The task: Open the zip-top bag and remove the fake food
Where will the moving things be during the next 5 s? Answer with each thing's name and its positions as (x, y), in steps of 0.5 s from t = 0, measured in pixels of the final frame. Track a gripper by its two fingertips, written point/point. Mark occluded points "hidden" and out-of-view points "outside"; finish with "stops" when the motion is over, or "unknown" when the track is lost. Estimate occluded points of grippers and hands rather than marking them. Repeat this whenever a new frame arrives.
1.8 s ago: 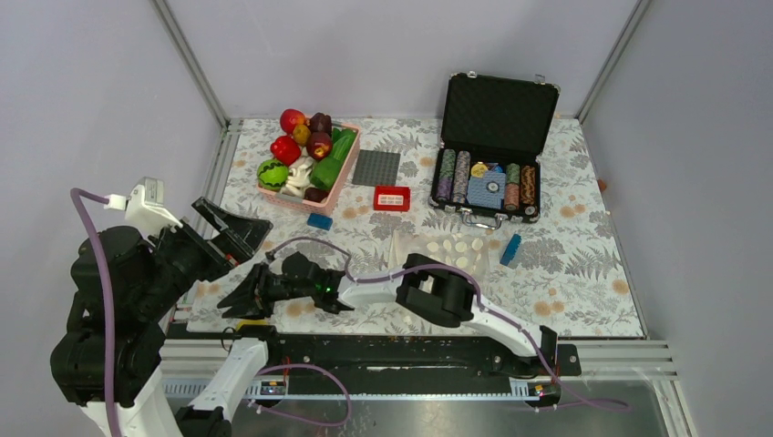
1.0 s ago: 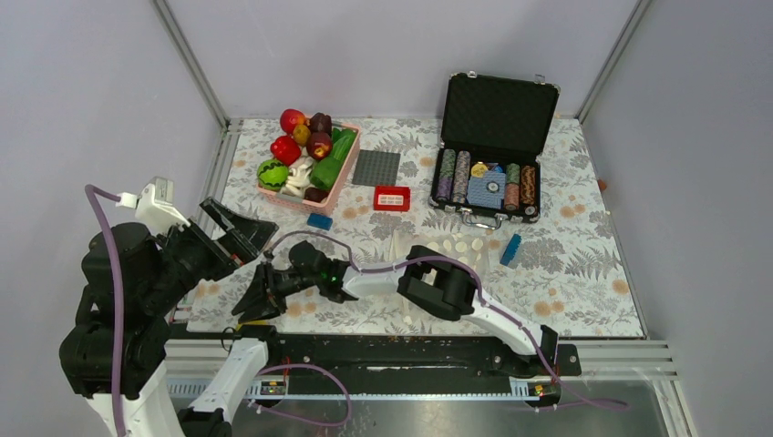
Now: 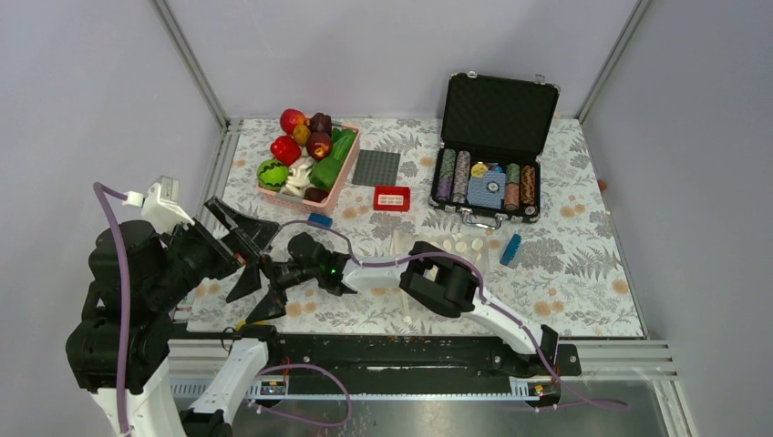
robot's right gripper: (228, 301)/(246, 320) (238, 310)/(260, 326) (251, 303)/(276, 314) (217, 289)/(242, 299) (191, 299)/(216, 318) (199, 300)/(224, 320) (207, 301)/(234, 322) (218, 307)/(250, 322) (198, 296)/(227, 314) (179, 286)/(202, 310) (203, 297)/(225, 323)

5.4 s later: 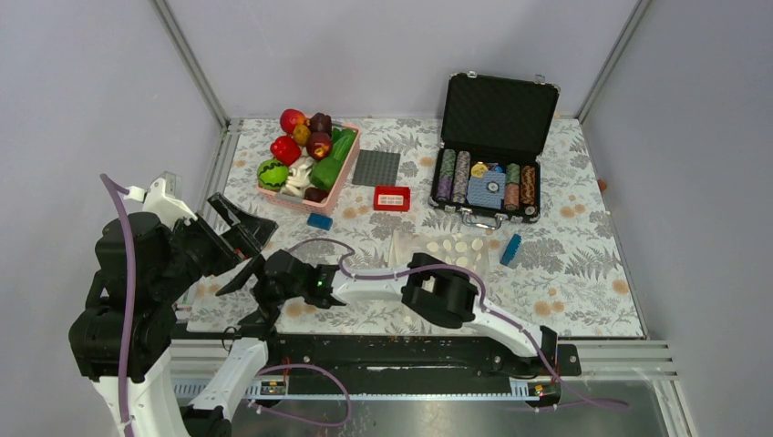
robot's left gripper: (241, 239)/(275, 221) (238, 240)/(272, 221) (236, 240)/(271, 221) (237, 240)/(272, 222) (238, 240)/(272, 222) (239, 241)/(274, 223) (239, 242)/(274, 224) (240, 242)/(275, 224) (238, 259)/(272, 234) (242, 309)/(267, 276) (243, 320)/(259, 286)
robot's right gripper: (218, 295)/(239, 322) (233, 299)/(260, 322) (227, 280)/(258, 300) (213, 287)/(248, 302) (216, 280)/(249, 295) (213, 299)/(237, 326) (243, 297)/(264, 326) (254, 281)/(282, 303) (339, 243)/(366, 258) (379, 247)/(405, 260) (376, 251)/(401, 265)

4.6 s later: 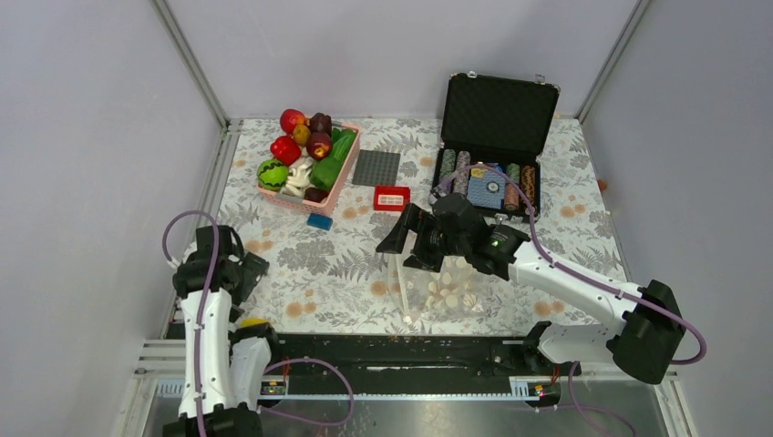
yellow-green fake citrus fruit: (255, 330) (255, 330) (267, 324) (268, 324) (268, 324) (268, 324) (283, 325) (292, 326) stops
robot's left gripper: (242, 310)/(263, 276) (243, 320)/(258, 286) (276, 309)/(291, 276) (297, 255)/(320, 224) (238, 305)/(256, 270) (245, 321)/(263, 287) (279, 319)/(303, 289) (353, 279)/(384, 256) (272, 238)/(300, 207) (212, 205)/(244, 172) (217, 221)/(251, 191)
robot's right gripper: (378, 248)/(404, 262) (375, 252)/(400, 265) (371, 252)/(396, 265) (371, 250)/(395, 263) (368, 250)/(390, 264) (366, 249)/(386, 264) (367, 247)/(386, 263) (379, 243)/(398, 259) (404, 247)/(427, 257) (305, 287)/(337, 280) (277, 311)/(313, 310)

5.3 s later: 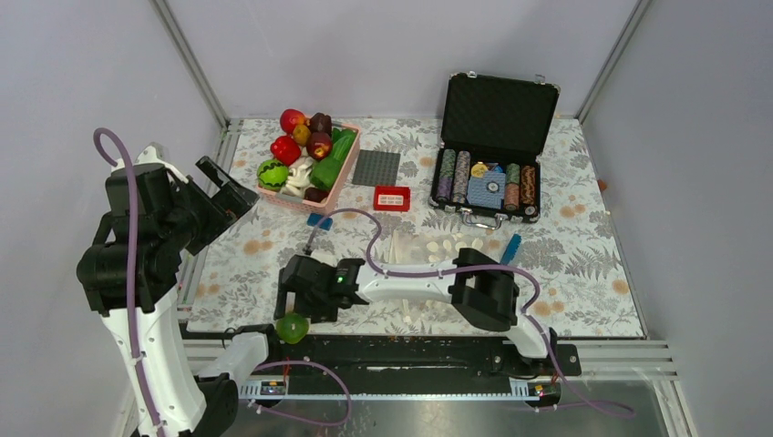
yellow-green fake citrus fruit: (292, 326) (292, 326) (292, 326) (319, 305) (355, 259) (357, 258) (360, 255) (364, 250) (365, 248) (358, 238) (335, 213)
robot's left gripper: (222, 223)/(255, 194) (226, 227)/(259, 199) (228, 230)/(261, 202) (234, 233)/(267, 205) (285, 242)/(306, 215) (332, 240)/(347, 216) (347, 246)/(363, 225) (355, 246)/(370, 230) (361, 245)/(372, 233) (363, 242)/(374, 231) (324, 207)/(335, 196)
robot's right gripper: (276, 317)/(311, 320) (278, 322)/(312, 326) (279, 322)/(305, 326) (302, 317)/(327, 320) (347, 258)/(369, 252) (348, 265)/(365, 248) (355, 257)/(372, 239) (357, 253)/(375, 236) (358, 251)/(375, 234) (365, 242)/(392, 221) (399, 239)/(428, 219)

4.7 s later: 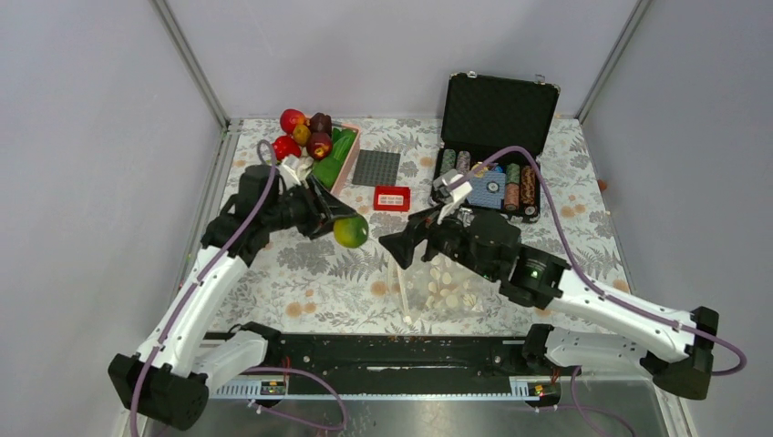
yellow-green fake citrus fruit: (350, 231) (320, 196) (302, 177) (300, 166) (300, 171) (301, 174) stops
robot's left gripper: (345, 222)/(355, 212) (311, 189)/(322, 178) (290, 169)/(303, 159) (289, 155)/(301, 146) (289, 157)/(302, 148) (289, 164)/(302, 156) (292, 165)/(304, 157) stops
robot's right gripper: (380, 237)/(408, 216) (410, 242)/(442, 223) (420, 237)/(453, 221) (419, 231)/(451, 218) (418, 231)/(450, 219) (416, 232)/(447, 220) (415, 234)/(446, 222) (416, 234)/(447, 222) (416, 235)/(447, 223) (415, 233)/(446, 221) (409, 235)/(439, 223)

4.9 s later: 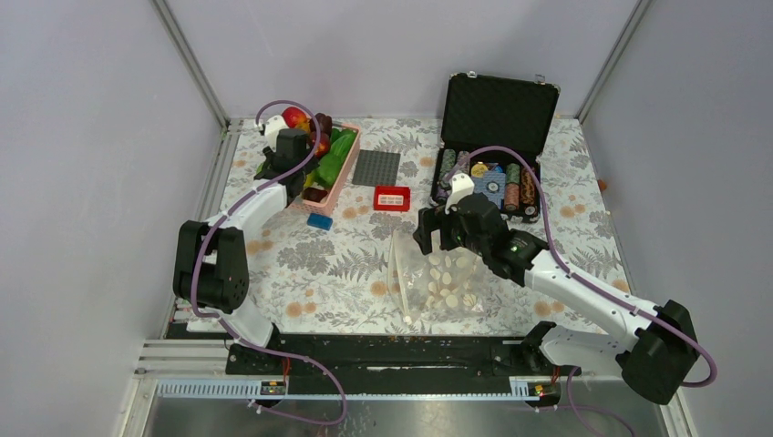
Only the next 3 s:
robot's left gripper: (292, 165)/(307, 157) (290, 168)/(309, 157) (286, 168)/(311, 154) (279, 162)/(304, 147) (300, 199)/(334, 184) (338, 255)/(371, 250) (327, 275)/(359, 269)
robot's right gripper: (414, 234)/(445, 223) (380, 231)/(403, 224) (354, 225)/(368, 224) (367, 220)/(386, 217) (441, 232)/(472, 231) (486, 272)/(520, 280) (496, 277)/(528, 287)

